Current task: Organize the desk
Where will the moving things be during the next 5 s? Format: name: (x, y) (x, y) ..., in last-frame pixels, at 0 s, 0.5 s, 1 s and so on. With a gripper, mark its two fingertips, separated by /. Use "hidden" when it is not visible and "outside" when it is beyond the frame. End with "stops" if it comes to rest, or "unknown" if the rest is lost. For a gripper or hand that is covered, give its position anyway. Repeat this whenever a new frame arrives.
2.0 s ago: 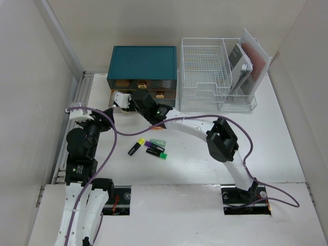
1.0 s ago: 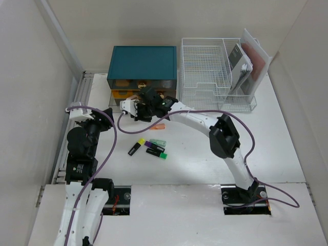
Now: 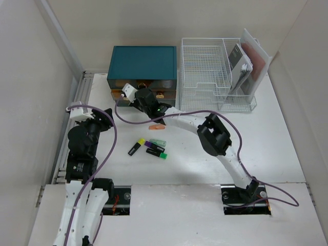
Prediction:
robot's left gripper: (100, 111)/(110, 108) (101, 111)/(110, 108) (117, 111)/(129, 108) (145, 111)/(150, 108) (149, 105)/(155, 100) (154, 98)/(158, 93) (156, 96)/(160, 91) (158, 94)/(161, 91) (158, 104)/(160, 102) (157, 116)/(166, 109) (150, 105)/(152, 105)
robot's right gripper: (139, 99)/(139, 99) (141, 97)/(141, 97) (158, 99)/(166, 84) (188, 82)/(188, 81) (192, 86)/(192, 85) (190, 89)/(190, 88) (189, 90)/(190, 89) (189, 90)/(189, 90) (188, 91)/(189, 90) (187, 94)/(188, 92) (180, 125)/(179, 119)

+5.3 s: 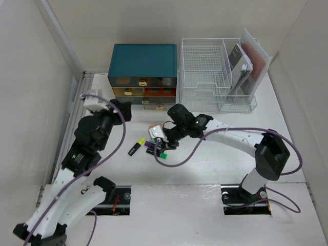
purple-capped black highlighter: (155, 147) (155, 147) (155, 147) (154, 146) (154, 144) hidden hidden hidden (169, 96) stops
robot's left gripper: (115, 103)/(129, 102) (89, 121)/(109, 117) (89, 121)/(109, 117) (89, 121)/(109, 118) (89, 122)/(109, 118) (90, 122)/(110, 118) (93, 121)/(113, 118) stops
robot's right gripper: (160, 151)/(157, 145) (153, 155)/(153, 148) (152, 151)/(153, 145) (150, 148)/(151, 142) (151, 146)/(152, 142) (149, 126)/(151, 120) (160, 92)/(163, 87) (159, 95)/(163, 88) (158, 138)/(155, 132) (157, 154)/(155, 149) (156, 153)/(155, 149)

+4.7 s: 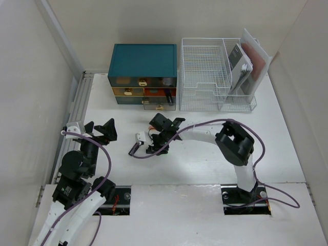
green-capped black highlighter: (157, 152) (156, 151) hidden hidden hidden hidden hidden hidden (163, 104) stops
robot's right gripper: (157, 155)/(156, 149) (156, 152)/(155, 147) (152, 110)/(154, 105) (161, 97)/(165, 93) (166, 95)/(170, 92) (160, 98)/(167, 89) (146, 119)/(145, 107) (145, 148)/(141, 139) (138, 144)/(136, 136) (139, 148)/(136, 140) (138, 149)/(137, 145)

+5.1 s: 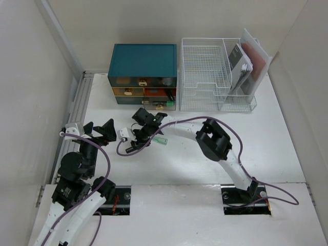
small red-orange drawer: (160, 99) (160, 99) (160, 99) (160, 99) (160, 99) (160, 99) (160, 98) (160, 92) stops
robot's left gripper: (92, 121)/(112, 119) (92, 121)/(111, 119) (91, 121)/(111, 119) (91, 121)/(111, 119) (91, 121)/(111, 119) (91, 121)/(111, 119) (91, 121)/(111, 119) (91, 121)/(111, 119) (94, 120)/(113, 117) (127, 109)/(130, 108) (135, 104)/(143, 101)
robot's right gripper: (138, 149)/(137, 145) (141, 118)/(141, 112) (165, 86)/(168, 81) (162, 95)/(166, 88) (160, 95)/(160, 95) (157, 105)/(157, 105) (159, 100)/(159, 100) (167, 92)/(167, 92) (161, 106)/(162, 104) (169, 83)/(181, 64) (192, 74)/(207, 58)

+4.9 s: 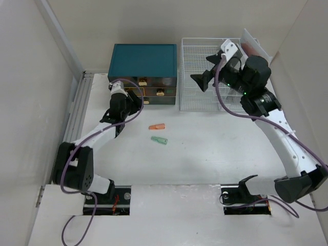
robot's left gripper: (134, 104)/(142, 101) (136, 103)/(145, 100) (140, 100)/(148, 98) (141, 101)/(147, 99) (141, 111)/(148, 107) (143, 106)/(148, 101) (143, 103)/(148, 98) (142, 107)/(148, 101) (143, 106)/(148, 99) stops
robot's right gripper: (191, 74)/(206, 58) (193, 76)/(207, 61) (192, 78)/(205, 63) stops

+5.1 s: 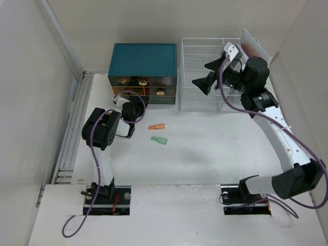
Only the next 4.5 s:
robot's left gripper: (144, 103)/(147, 98) (145, 103)/(147, 99) (144, 111)/(146, 108) (141, 116)/(147, 107) (146, 110)/(153, 105) (129, 91)/(130, 90) (106, 105)/(121, 102) (104, 105)/(120, 102) stops
robot's right gripper: (192, 80)/(204, 65) (192, 80)/(204, 65) (191, 81)/(202, 66) (191, 82)/(201, 67) (187, 99)/(189, 86) (163, 123)/(163, 122) (160, 130)/(160, 125) (160, 131)/(161, 123) (159, 131)/(160, 122) (160, 137)/(159, 132)

